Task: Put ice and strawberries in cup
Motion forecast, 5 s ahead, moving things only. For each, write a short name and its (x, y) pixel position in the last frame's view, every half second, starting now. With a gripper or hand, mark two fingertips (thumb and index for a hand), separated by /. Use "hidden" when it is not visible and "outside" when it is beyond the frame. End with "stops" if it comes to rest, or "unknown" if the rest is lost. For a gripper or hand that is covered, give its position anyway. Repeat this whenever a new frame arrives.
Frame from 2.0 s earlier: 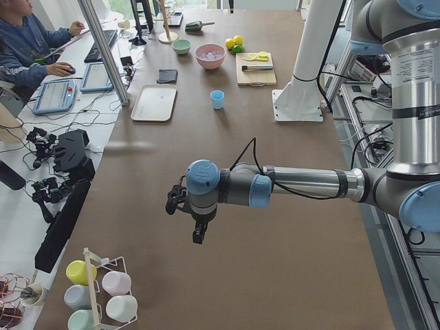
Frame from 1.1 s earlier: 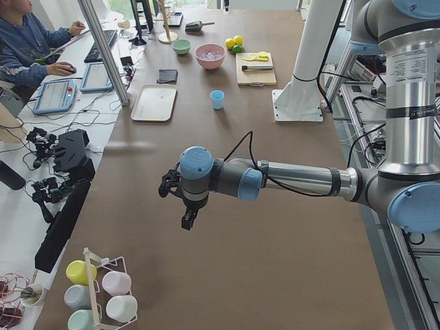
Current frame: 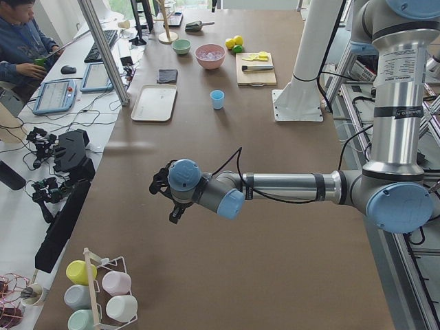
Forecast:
clear ice cube: (211, 55) (211, 55) (211, 55) (211, 55) (211, 55) (210, 55) (209, 55) (209, 59) (210, 65) (210, 69) hidden
hand on the left: (41, 66)/(46, 70) (41, 53)/(44, 57) (72, 44)/(77, 47) (84, 43)/(90, 45) (91, 43)/(97, 45) (85, 51)/(91, 53) (72, 62)/(78, 65) (68, 66)/(74, 69) stops
hand on the right: (58, 53)/(63, 50) (57, 53)/(63, 51) outside outside outside outside outside outside outside (48, 2)/(46, 0) outside
robot's right gripper: (206, 5)/(206, 1) (200, 30)/(202, 25) (205, 49)/(206, 41) (207, 53)/(208, 46) (206, 53)/(207, 47) (203, 53)/(204, 47) (203, 52)/(203, 49) (202, 47)/(202, 45) (201, 52)/(202, 50) (206, 72)/(207, 70) (207, 82)/(208, 80)

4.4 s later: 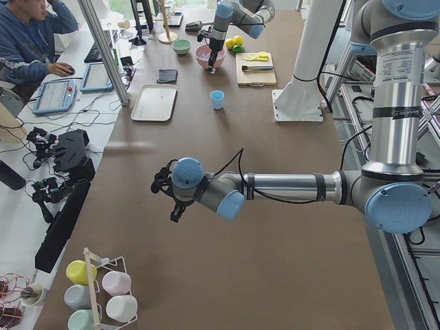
hand on the left: (67, 66)/(74, 69) (67, 66)/(74, 69) (67, 66)/(74, 69) (67, 66)/(74, 69) (68, 66)/(74, 69) (68, 66)/(74, 69) (60, 71)/(64, 76) (44, 81)/(44, 87) (28, 90)/(24, 99) (47, 69)/(49, 74) (59, 63)/(64, 65)
hand on the right: (48, 2)/(46, 0) outside outside outside (80, 14)/(84, 12) (78, 14)/(83, 11) (74, 21)/(79, 18) (67, 35)/(72, 33) (60, 49)/(65, 48) (77, 42)/(84, 41) (87, 43)/(93, 40)
robot's right gripper: (204, 67)/(205, 65) (207, 80)/(208, 78) (208, 84)/(209, 82) (206, 82)/(211, 73) (198, 60)/(200, 51) (200, 50)/(199, 42) (200, 51)/(199, 44) (202, 52)/(199, 46) stops

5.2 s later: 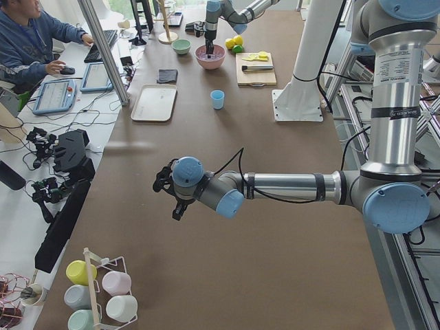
robot's right gripper: (204, 53)/(202, 49) (204, 53)/(203, 51) (204, 51)/(203, 49) (202, 52)/(202, 50) (205, 66)/(206, 64) (207, 81)/(208, 78) (210, 85)/(212, 80) (208, 74)/(210, 64) (199, 58)/(199, 48) (195, 53)/(193, 46) (197, 51)/(194, 45)

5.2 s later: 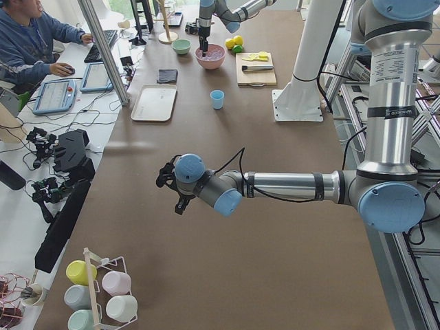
hand on the right: (89, 43)/(94, 40) (89, 43)/(94, 40) (89, 43)/(94, 40) (89, 43)/(94, 40) (89, 43)/(94, 41) (78, 32)/(81, 28) (66, 19)/(66, 15) (56, 9)/(54, 3) stops
robot's right gripper: (198, 51)/(195, 45) (200, 55)/(197, 49) (202, 55)/(199, 49) (203, 55)/(200, 50) (203, 56)/(201, 52) (202, 53)/(201, 52) (201, 49)/(200, 47) (202, 60)/(203, 58) (212, 72)/(214, 70) (212, 81)/(214, 79) (211, 86)/(213, 84)

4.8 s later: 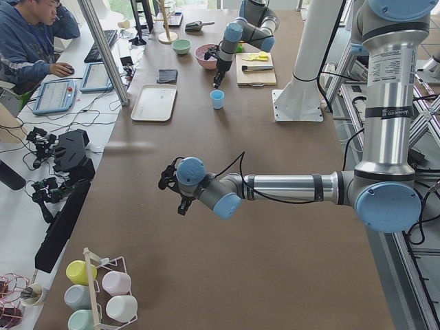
robot's left gripper: (185, 209)/(194, 189) (185, 209)/(194, 190) (185, 210)/(194, 190) (185, 209)/(194, 189) (183, 204)/(193, 185) (189, 190)/(197, 173) (194, 184)/(201, 167) (197, 183)/(203, 166) (196, 187)/(201, 171) (194, 189)/(199, 174) (196, 191)/(201, 178)
robot's right gripper: (211, 84)/(213, 82) (212, 89)/(213, 87) (212, 91)/(213, 89) (209, 86)/(213, 78) (198, 60)/(200, 51) (196, 31)/(194, 24) (209, 7)/(205, 1) outside stops

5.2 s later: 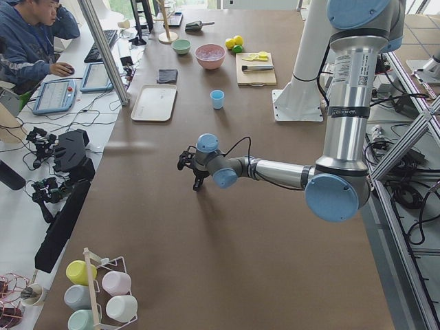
robot's left gripper: (197, 191)/(201, 180) (198, 180)/(200, 174) (202, 141)/(203, 135) (215, 104)/(216, 98) (219, 92)/(219, 86) (219, 94)/(219, 81) (212, 106)/(213, 91) (190, 142)/(194, 126) (167, 178)/(177, 161) (171, 213)/(183, 193) (191, 247)/(199, 223)

